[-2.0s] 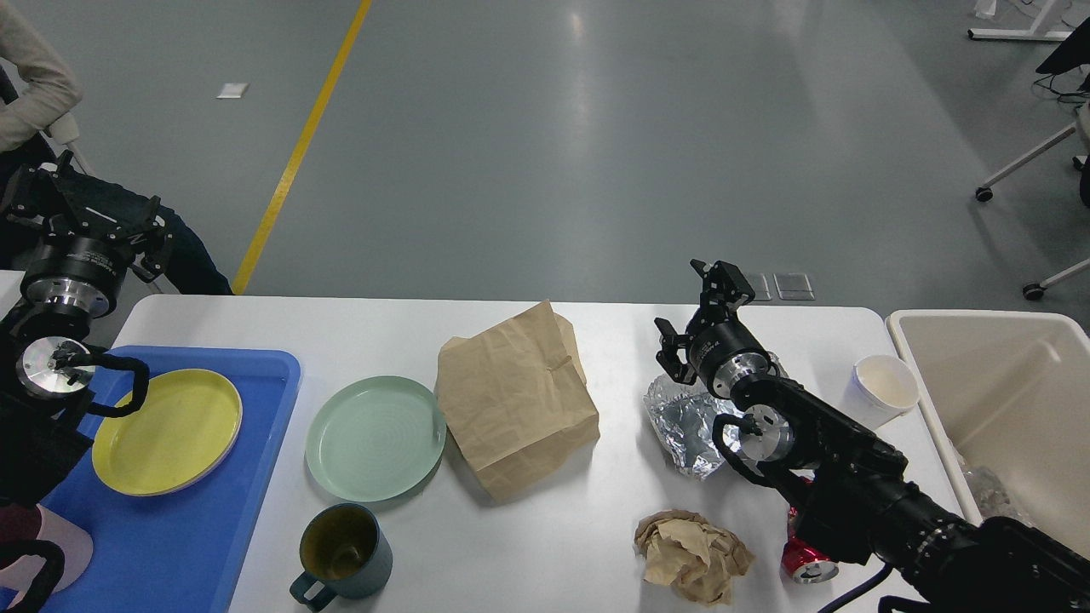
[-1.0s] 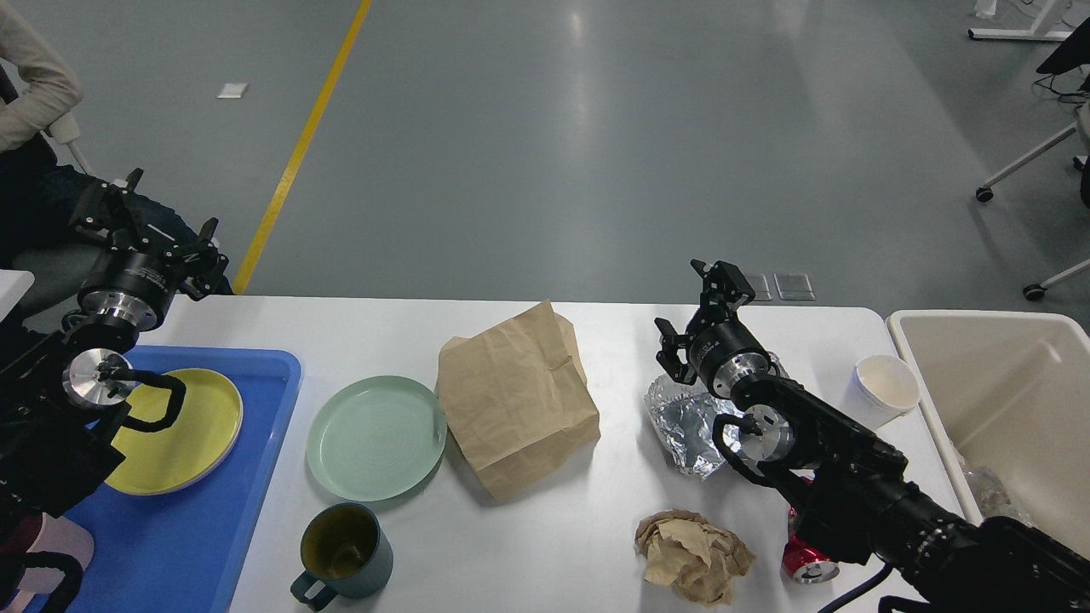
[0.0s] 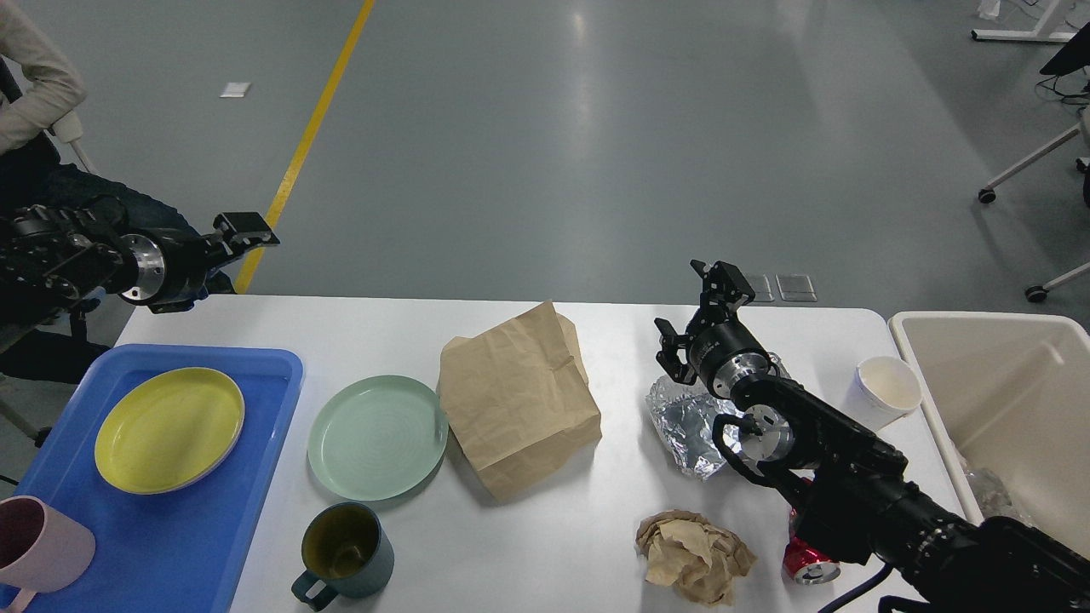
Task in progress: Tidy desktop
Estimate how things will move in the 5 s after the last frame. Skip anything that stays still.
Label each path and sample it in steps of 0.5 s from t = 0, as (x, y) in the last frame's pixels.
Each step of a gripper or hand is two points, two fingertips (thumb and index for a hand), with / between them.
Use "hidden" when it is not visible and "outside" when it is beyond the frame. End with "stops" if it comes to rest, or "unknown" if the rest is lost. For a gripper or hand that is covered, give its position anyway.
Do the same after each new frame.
dark teal mug: (344, 552) (344, 552) (344, 552) (344, 552) (344, 552) (343, 552) (341, 559) (327, 525) (230, 468) (188, 508) (156, 542)
robot's left gripper: (277, 275)/(221, 306) (301, 423)/(229, 441) (294, 502)/(213, 499) (312, 543)/(233, 533) (347, 514)/(281, 505) (331, 536)/(306, 533) (306, 563)/(306, 563) (307, 524)/(307, 524) (166, 499)/(166, 499) (122, 557)/(122, 557) (117, 553)/(114, 554)

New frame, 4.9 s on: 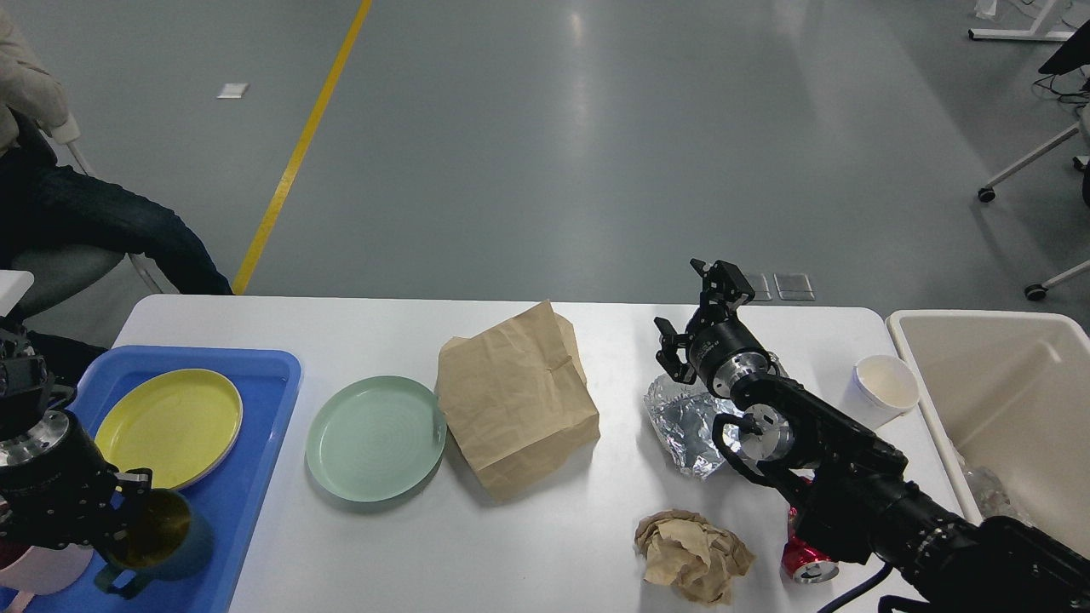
pale green plate: (376, 438) (376, 438) (376, 438) (376, 438) (376, 438) (376, 438) (376, 438) (376, 438) (377, 440) (382, 462) (386, 485)
robot's left gripper: (113, 555)/(113, 555) (138, 563)/(94, 578) (163, 501)/(76, 527) (226, 381)/(145, 388) (335, 424)/(269, 424) (320, 453)/(254, 457) (332, 448)/(267, 453) (348, 455)/(287, 463) (342, 467)/(298, 473) (341, 476)/(312, 481) (323, 497)/(320, 497)

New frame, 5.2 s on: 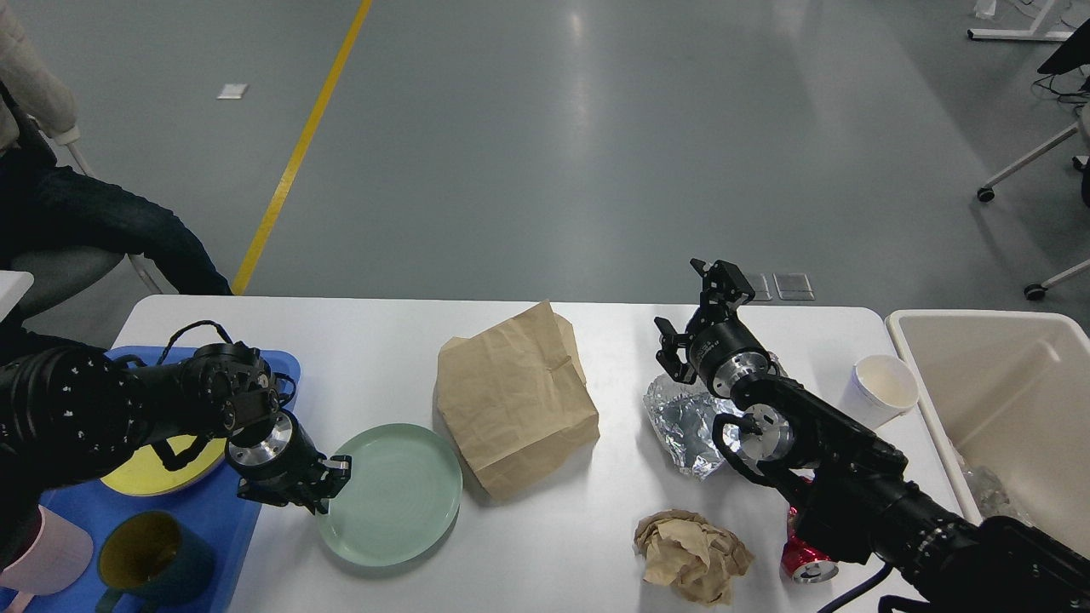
pale green plate: (388, 494) (365, 453) (270, 403) (176, 382) (153, 399) (165, 407) (165, 429) stops
robot's left gripper: (319, 506)/(319, 506) (296, 459)/(296, 459) (155, 401)/(155, 401) (82, 399)/(82, 399) (60, 421)/(60, 421) (82, 420)/(72, 424) (93, 415)/(50, 432) (143, 341)/(73, 376) (208, 253)/(209, 315) (194, 221)/(249, 268) (126, 155)/(202, 190)

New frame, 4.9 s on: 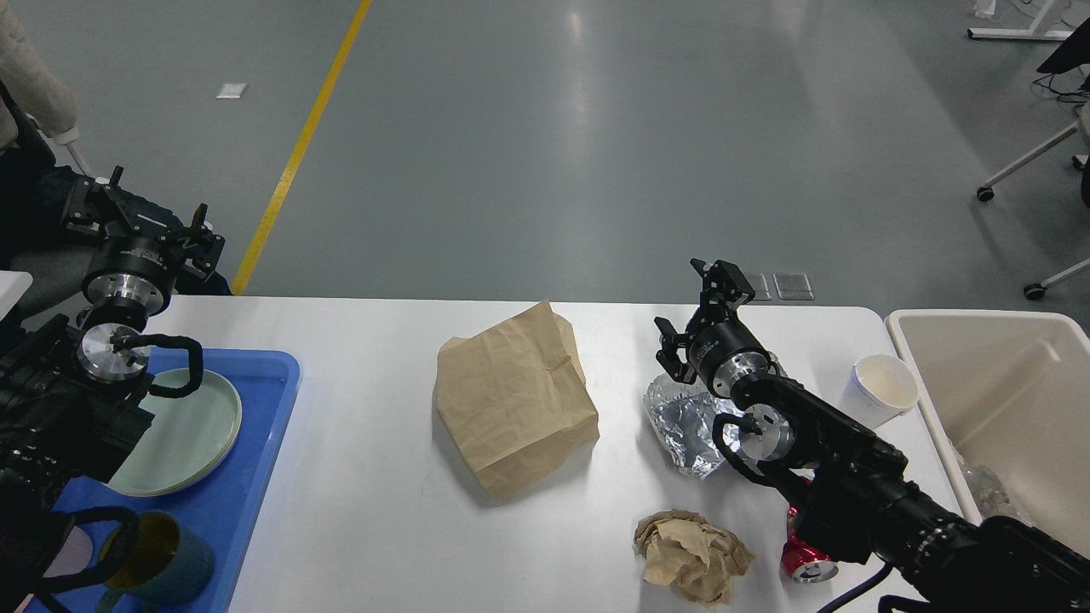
robot's left gripper: (126, 165)/(202, 200) (125, 116)/(204, 154) (132, 133)/(208, 170) (196, 213)/(263, 246) (218, 233)/(283, 264) (190, 225)/(261, 251) (175, 225)/(249, 248) stops
robot's right gripper: (691, 259)/(659, 312) (691, 258)/(659, 312) (691, 259)/(659, 312) (691, 258)/(659, 312) (691, 259)/(659, 312) (691, 259)/(659, 312) (691, 259)/(659, 312) (692, 257)/(660, 310) (784, 165)/(747, 223) (812, 180)/(775, 237) (809, 174)/(772, 231)

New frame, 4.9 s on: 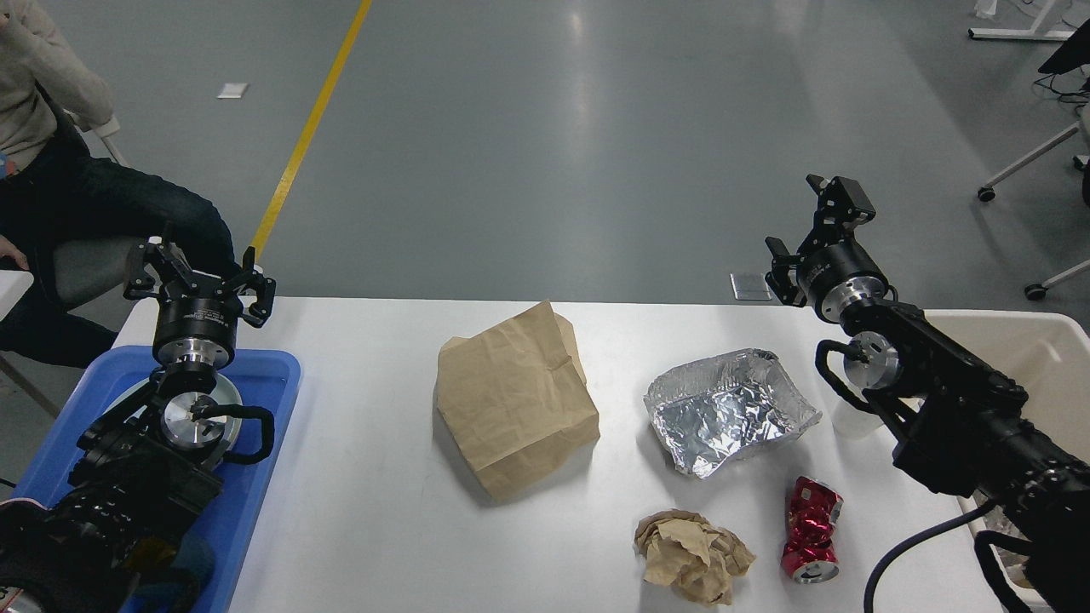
human hand: (14, 249)/(27, 267) (2, 261)/(10, 269) outside outside outside outside outside outside outside outside (43, 221)/(25, 246)
robot's right gripper: (808, 174)/(771, 231) (808, 181)/(772, 238) (796, 183)/(760, 239) (777, 186)/(742, 242) (775, 192)/(741, 248) (765, 193)/(731, 248) stops

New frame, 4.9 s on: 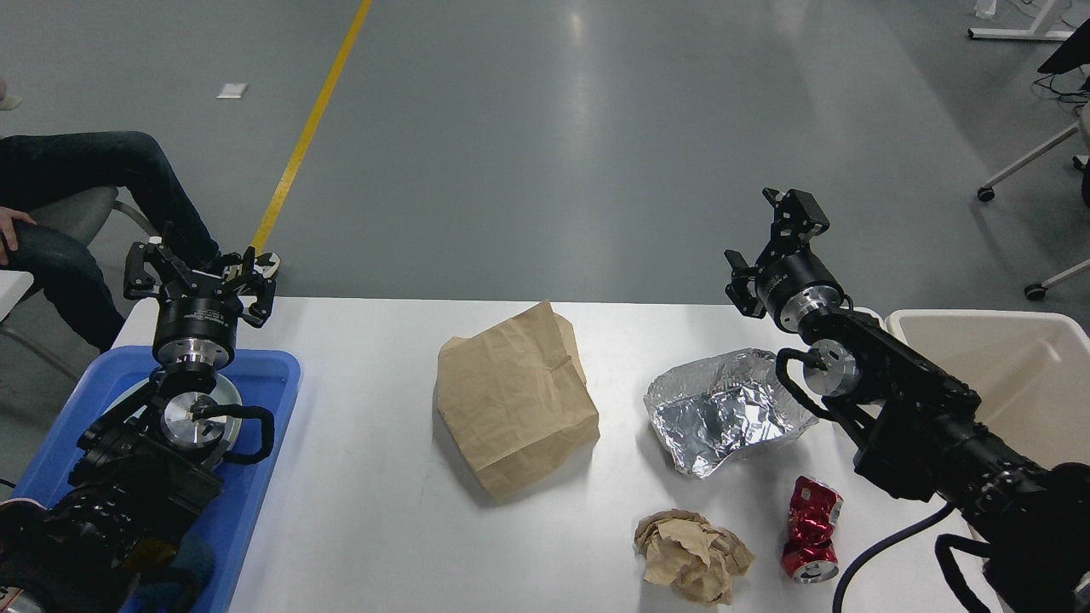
human hand: (36, 223)/(15, 249) (75, 215)/(64, 237) (72, 220)/(62, 245) (80, 232)/(70, 260) (89, 244)/(81, 272) (92, 244)/(84, 272) (95, 245)/(88, 272) (87, 242)/(76, 269) (47, 244)/(32, 262) outside outside
robot's right gripper: (764, 188)/(730, 244) (761, 191)/(729, 248) (745, 199)/(719, 256) (731, 167)/(708, 227) (698, 154)/(695, 215) (694, 175)/(711, 232) (656, 233)/(713, 253) (632, 270)/(692, 281) (627, 284)/(687, 294) (604, 304)/(667, 309) (587, 331)/(654, 327)

